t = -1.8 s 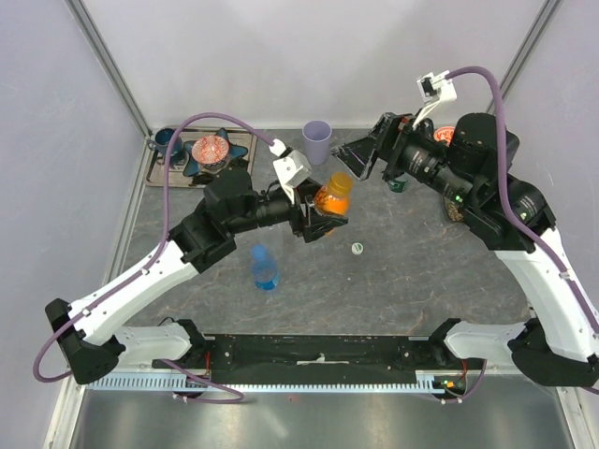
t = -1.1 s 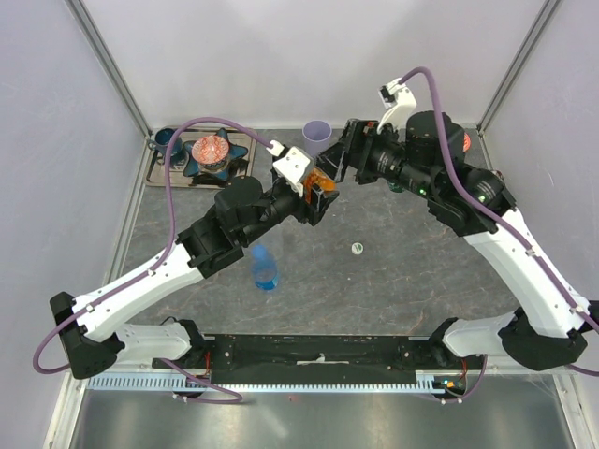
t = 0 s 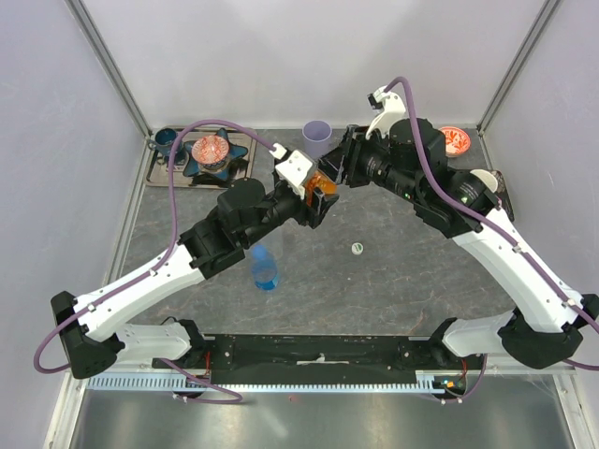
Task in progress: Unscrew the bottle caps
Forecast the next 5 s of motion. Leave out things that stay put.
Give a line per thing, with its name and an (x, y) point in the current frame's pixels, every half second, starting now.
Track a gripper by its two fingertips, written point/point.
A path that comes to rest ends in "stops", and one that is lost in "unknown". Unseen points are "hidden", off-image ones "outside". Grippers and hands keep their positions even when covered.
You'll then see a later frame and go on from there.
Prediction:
orange juice bottle: (319, 190) (324, 200) (325, 220) (317, 240) (320, 235) (297, 228) (279, 224) (275, 228) (274, 231) (281, 228) (300, 224)
orange bottle cap: hidden (339, 181) (338, 196) (337, 221) (371, 184) hidden hidden hidden hidden (350, 271) (350, 271)
robot's left gripper: (316, 176)/(338, 195) (328, 186)/(345, 209) (343, 216)/(334, 240) (339, 238)/(319, 260) (340, 233)/(324, 253) (322, 219)/(319, 244) (288, 214)/(298, 237) (282, 217)/(293, 239) (282, 220)/(293, 241) (285, 220)/(297, 240) (310, 216)/(319, 236)
robot's right gripper: (319, 161)/(331, 160) (327, 172)/(339, 168) (327, 198)/(333, 185) (327, 231)/(326, 212) (353, 189)/(360, 173) (355, 214)/(367, 209) (350, 271)/(361, 268) (350, 270)/(361, 267) (342, 274)/(361, 270) (345, 209)/(370, 206) (319, 208)/(344, 197)

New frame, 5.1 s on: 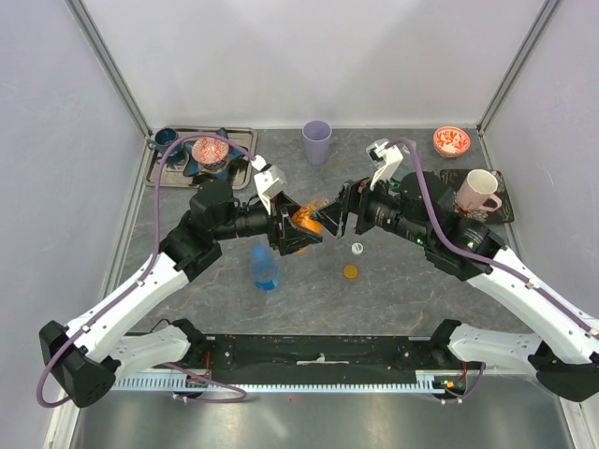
orange juice bottle: (305, 223) (310, 226) (319, 215) (352, 186) hidden hidden (363, 181) stops
robot's left gripper: (314, 216)/(322, 237) (318, 220)/(325, 241) (309, 203)/(326, 229) (257, 190)/(287, 208) (243, 215)/(270, 235) (247, 223)/(274, 242) (253, 225)/(279, 243) (254, 226)/(280, 244) (249, 221)/(276, 238) (182, 216)/(215, 214) (181, 220)/(214, 217)
robot's right gripper: (313, 213)/(338, 202) (312, 209)/(322, 204) (320, 204)/(332, 199) (368, 158)/(385, 158) (366, 159)/(379, 159) (364, 161)/(376, 162) (363, 165)/(375, 166) (359, 168)/(380, 169) (328, 136)/(353, 138) (268, 195)/(292, 185) (255, 218)/(278, 206)

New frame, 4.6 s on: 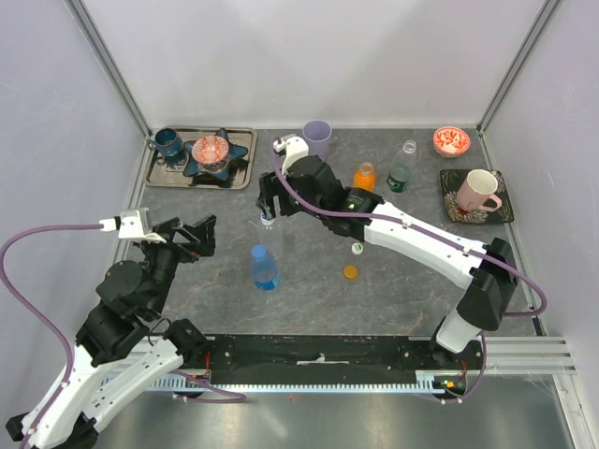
clear bottle with white and blue cap: (271, 236) (271, 236) (271, 236) (295, 210) (327, 186) (321, 203) (307, 210) (303, 214) (304, 214) (308, 208) (310, 201)
robot's left gripper: (180, 217)/(213, 214) (182, 220)/(215, 218) (186, 222)/(219, 220) (192, 207)/(228, 205) (250, 144)/(284, 155) (313, 172)/(313, 197) (320, 188)/(313, 218) (330, 206)/(322, 236) (329, 215)/(326, 231) (332, 202)/(338, 221) (320, 186)/(336, 203)
robot's right gripper: (261, 202)/(284, 191) (255, 219)/(278, 207) (262, 220)/(274, 213) (298, 186)/(310, 181) (342, 169)/(354, 166) (349, 177)/(358, 172) (332, 177)/(339, 172) (325, 176)/(332, 171) (323, 178)/(329, 173) (331, 162)/(355, 153) (337, 150)/(360, 149)

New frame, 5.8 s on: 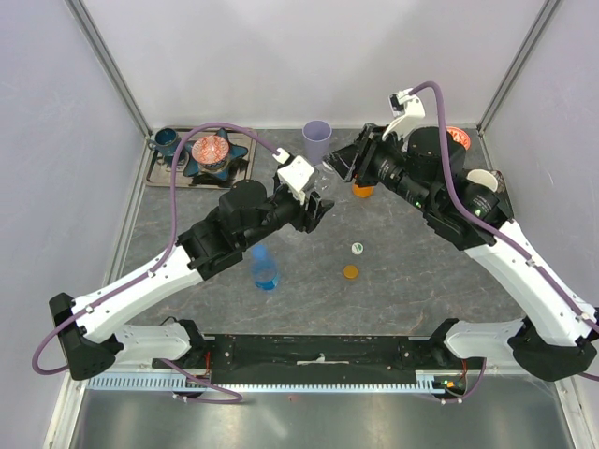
clear bottle with white and blue cap: (308, 200) (310, 208) (312, 232) (304, 247) (307, 239) (314, 213) (308, 198) (307, 195) (308, 197) (312, 202) (310, 217)
robot's left gripper: (316, 185)/(333, 202) (320, 195)/(335, 212) (336, 225)/(335, 245) (331, 251)/(314, 267) (334, 242)/(320, 258) (336, 204)/(343, 223) (317, 185)/(334, 201) (315, 184)/(333, 200) (316, 186)/(333, 202) (318, 191)/(335, 207) (335, 213)/(334, 233)
robot's right gripper: (328, 155)/(337, 155) (330, 165)/(339, 164) (331, 189)/(337, 182) (333, 225)/(334, 212) (333, 237)/(339, 200) (354, 165)/(375, 149) (330, 160)/(353, 158) (325, 156)/(344, 155) (327, 156)/(335, 155) (329, 165)/(337, 163) (331, 183)/(336, 176)

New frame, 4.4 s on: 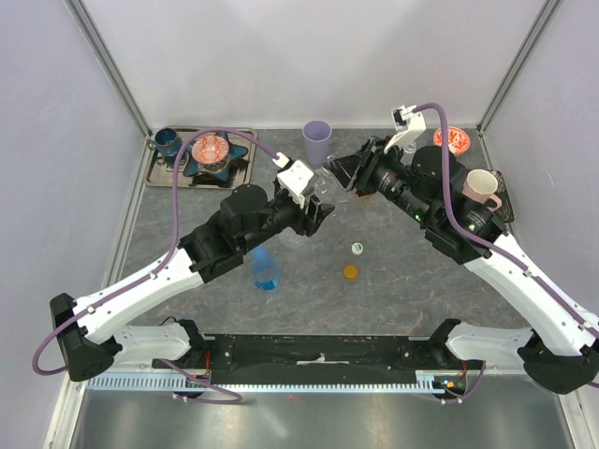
clear bottle with white and blue cap: (312, 200) (311, 215) (310, 235) (315, 222) (323, 216) (321, 212) (320, 208) (316, 216) (311, 230) (308, 238) (306, 243)
robot's left gripper: (317, 189)/(334, 205) (332, 208)/(335, 227) (336, 238)/(322, 256) (339, 222)/(334, 239) (340, 210)/(351, 231) (330, 199)/(345, 217) (329, 199)/(344, 218) (329, 207)/(341, 227) (335, 225)/(333, 245) (334, 244)/(320, 260) (331, 250)/(314, 266)
robot's right gripper: (328, 162)/(336, 161) (331, 179)/(336, 173) (326, 214)/(326, 214) (348, 213)/(361, 173) (344, 166)/(373, 159) (341, 168)/(359, 167) (345, 170)/(354, 169) (341, 179)/(349, 176) (335, 191)/(341, 183) (338, 212)/(340, 200) (339, 221)/(341, 207)

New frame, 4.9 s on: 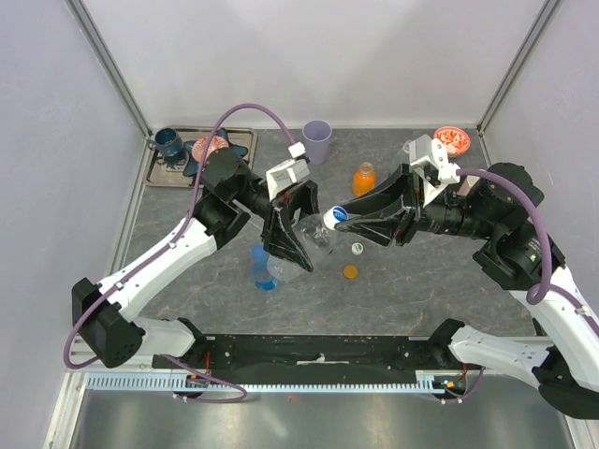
clear bottle with white and blue cap: (305, 245) (313, 230) (314, 211) (314, 210) (313, 209) (312, 209) (312, 210) (313, 211) (311, 214) (311, 223) (313, 243)
robot's left gripper: (330, 250)/(313, 266) (337, 233)/(328, 250) (329, 204)/(338, 220) (324, 199)/(338, 217) (323, 198)/(338, 216) (323, 199)/(338, 217) (324, 201)/(338, 219) (325, 201)/(339, 219) (324, 202)/(338, 220) (329, 213)/(337, 233) (339, 247)/(327, 265)
robot's right gripper: (338, 221)/(339, 208) (373, 176)/(401, 151) (376, 160)/(402, 158) (342, 166)/(366, 166) (341, 167)/(355, 168) (340, 170)/(350, 171) (338, 171)/(354, 172) (342, 170)/(354, 171) (346, 173)/(348, 173) (339, 183)/(344, 181) (337, 211)/(339, 202)

